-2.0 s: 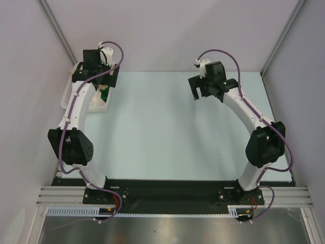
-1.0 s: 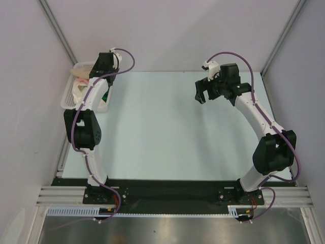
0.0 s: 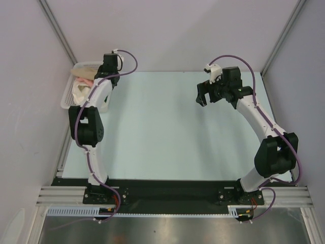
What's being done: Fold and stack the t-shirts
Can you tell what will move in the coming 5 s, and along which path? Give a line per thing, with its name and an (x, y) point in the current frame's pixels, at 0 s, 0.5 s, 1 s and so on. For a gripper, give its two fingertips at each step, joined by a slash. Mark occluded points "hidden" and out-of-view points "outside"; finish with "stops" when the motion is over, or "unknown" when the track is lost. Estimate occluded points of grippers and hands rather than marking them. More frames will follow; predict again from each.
tan t-shirt: (91, 76) (113, 72) (155, 80) (187, 113) (193, 133) (193, 133) (193, 131) (192, 128) (189, 126) (186, 125) (184, 125)
pink t-shirt: (88, 82) (88, 81) (93, 80) (96, 80) stops
robot's left gripper: (100, 77)/(100, 77) (128, 59)/(128, 59) (153, 27)/(153, 27) (161, 45)/(178, 56) (148, 94)/(160, 104) (151, 96)/(163, 106) (163, 109)/(172, 119) (178, 120)/(184, 128) (169, 112)/(169, 112) (144, 100)/(144, 100) (144, 86)/(147, 89)
robot's right gripper: (197, 101)/(210, 94) (198, 100)/(212, 93) (202, 99)/(216, 92) (214, 97)/(230, 91) (207, 147)/(213, 135) (209, 157)/(214, 145) (215, 136)/(215, 136) (215, 129)/(215, 129) (222, 120)/(222, 120) (233, 112)/(233, 112) (223, 102)/(226, 99)

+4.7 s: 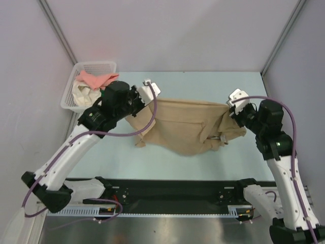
robot's left gripper: (144, 99)/(144, 99) (139, 84)/(147, 91) (155, 107)/(158, 112) (153, 118)/(156, 123) (155, 117)/(157, 120) (156, 120)/(156, 120) (150, 100)/(150, 100) (148, 102)/(148, 102) (147, 102)/(147, 102) (144, 101)/(144, 101) (142, 102)/(142, 102)
robot's right gripper: (231, 108)/(231, 108) (224, 94)/(233, 89) (219, 115)/(228, 108) (219, 116)/(228, 109) (219, 116)/(228, 109) (219, 119)/(227, 112) (224, 127)/(230, 118) (222, 127)/(227, 119) (222, 121)/(222, 120) (235, 108)/(238, 105) (222, 124)/(225, 118)

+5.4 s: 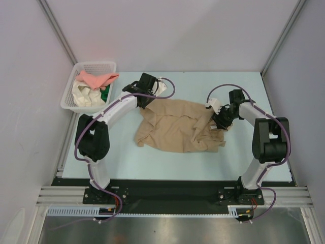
robot's left gripper: (141, 102)/(141, 102) (141, 103)/(141, 103) (141, 102)/(141, 102) (140, 102)/(140, 102) (139, 98)/(139, 98) stops
robot's right gripper: (218, 128)/(220, 123) (219, 122)/(220, 122) (218, 124)/(219, 122) (226, 115)/(226, 115) (239, 107)/(242, 105) (229, 117)/(233, 111) (223, 136)/(225, 131) (223, 135)/(226, 130) (224, 135)/(226, 131) stops

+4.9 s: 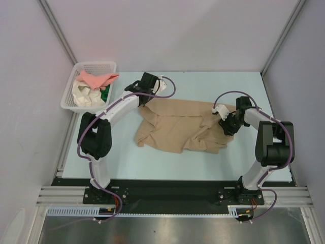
tan t-shirt: (186, 125) (186, 125) (186, 125) (188, 123) (197, 112) (205, 116) (199, 138) (184, 142) (182, 127) (182, 121) (183, 122)
robot's left gripper: (140, 99)/(140, 99) (140, 99)/(140, 99) (142, 99)/(142, 99) (135, 90)/(135, 90) (110, 73)/(110, 73) (65, 63)/(65, 63) (108, 77)/(108, 77) (130, 89)/(130, 89) (127, 82)/(127, 82) (126, 79)/(126, 79) (126, 80)/(126, 80)
robot's right gripper: (226, 134)/(228, 131) (227, 132)/(228, 132) (229, 126)/(229, 126) (245, 101)/(245, 101) (304, 70)/(304, 70) outside (297, 48)/(297, 48) (239, 85)/(239, 85) (230, 74)/(230, 74) (225, 64)/(225, 64) (233, 69)/(233, 69)

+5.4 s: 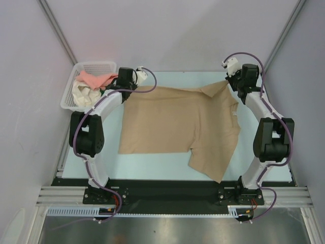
tan t-shirt: (183, 124) (184, 128) (185, 132) stops
robot's left gripper: (124, 89)/(124, 89) (123, 98)/(123, 98) (123, 109)/(123, 109) (122, 101)/(125, 104) (127, 113)/(127, 113) (127, 115)/(127, 115) (127, 115)/(127, 115) (127, 115)/(127, 115) (127, 116)/(127, 116) (127, 115)/(127, 115) (125, 106)/(125, 106)
robot's right gripper: (233, 81)/(233, 81) (236, 93)/(236, 93) (230, 111)/(230, 111) (226, 114)/(226, 114) (226, 111)/(230, 108) (215, 116)/(219, 112) (211, 120)/(214, 116) (209, 121)/(212, 119) (210, 120)/(210, 120) (203, 127)/(204, 124) (218, 104)/(223, 100)

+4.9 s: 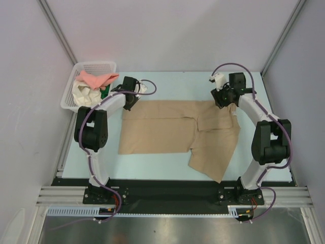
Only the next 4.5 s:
robot's right gripper: (216, 105)/(221, 101) (231, 113)/(235, 111) (228, 124)/(231, 122) (227, 127)/(229, 126) (229, 126)/(229, 126) (228, 130)/(228, 130) (228, 132)/(229, 132) (232, 121)/(236, 119) (231, 106)/(235, 105) (230, 105)/(233, 105)

